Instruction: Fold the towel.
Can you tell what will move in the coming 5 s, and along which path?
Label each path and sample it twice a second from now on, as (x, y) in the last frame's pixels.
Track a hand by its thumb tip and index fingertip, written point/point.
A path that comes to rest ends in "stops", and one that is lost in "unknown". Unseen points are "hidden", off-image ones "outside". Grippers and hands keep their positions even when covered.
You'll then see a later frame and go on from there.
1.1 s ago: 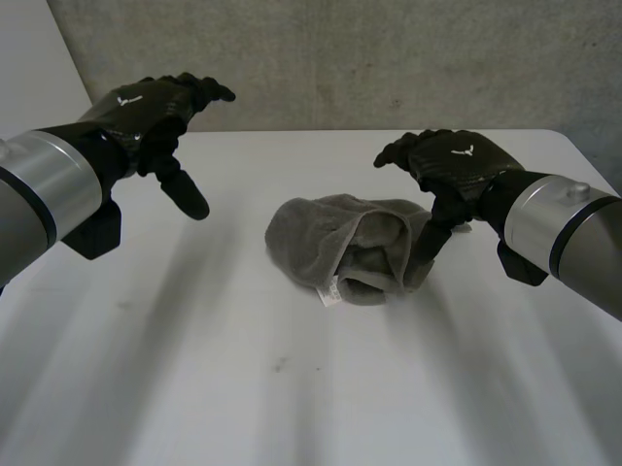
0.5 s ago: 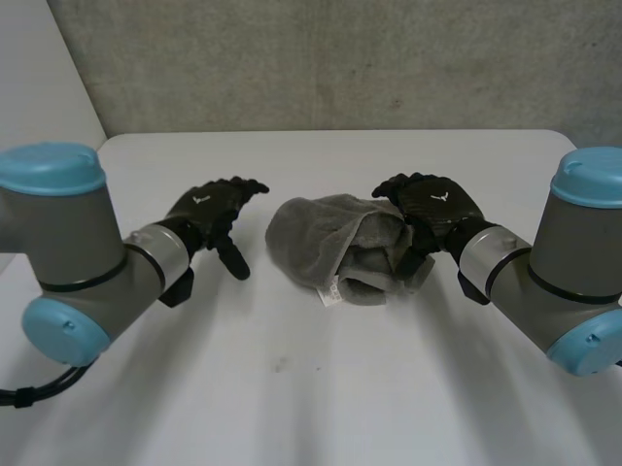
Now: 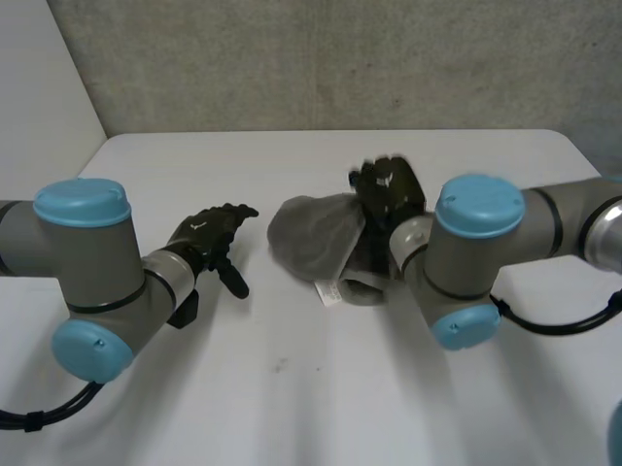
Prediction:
gray towel: (345, 245) (377, 189) (380, 201) (351, 229) (332, 171) (315, 166) (307, 249) (306, 254) (304, 256) stops
left hand: (244, 294)/(256, 214) (312, 290)/(300, 209) (331, 285)/(324, 250) (211, 222)/(225, 191) (185, 131)/(198, 107) (189, 173)/(198, 156) (201, 273)/(208, 257) (184, 272)/(190, 254) (169, 269)/(175, 251) (154, 267)/(161, 247) (152, 266)/(159, 248)
right hand: (369, 225)/(356, 194) (400, 80)/(377, 44) (428, 102)/(404, 64) (468, 188)/(450, 158) (450, 139)/(434, 114) (437, 184)/(421, 161) (437, 294)/(430, 254) (453, 315)/(449, 260) (451, 330)/(442, 273) (448, 344)/(435, 287) (439, 336)/(428, 288)

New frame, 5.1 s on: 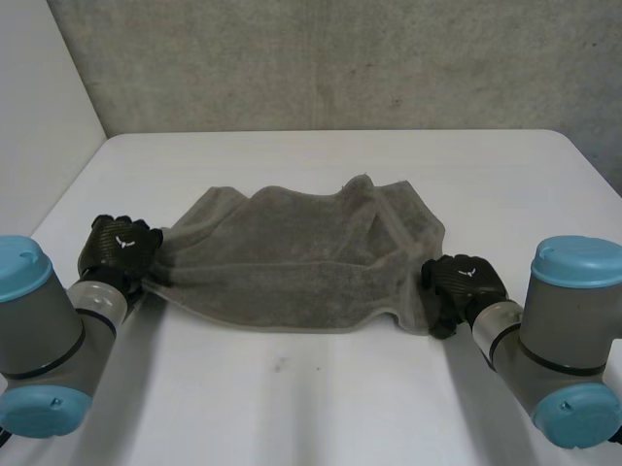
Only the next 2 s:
right hand: (436, 333)/(427, 287) (459, 302)/(448, 283) (474, 296)/(462, 271) (458, 317)/(443, 282) (455, 310)/(441, 286)

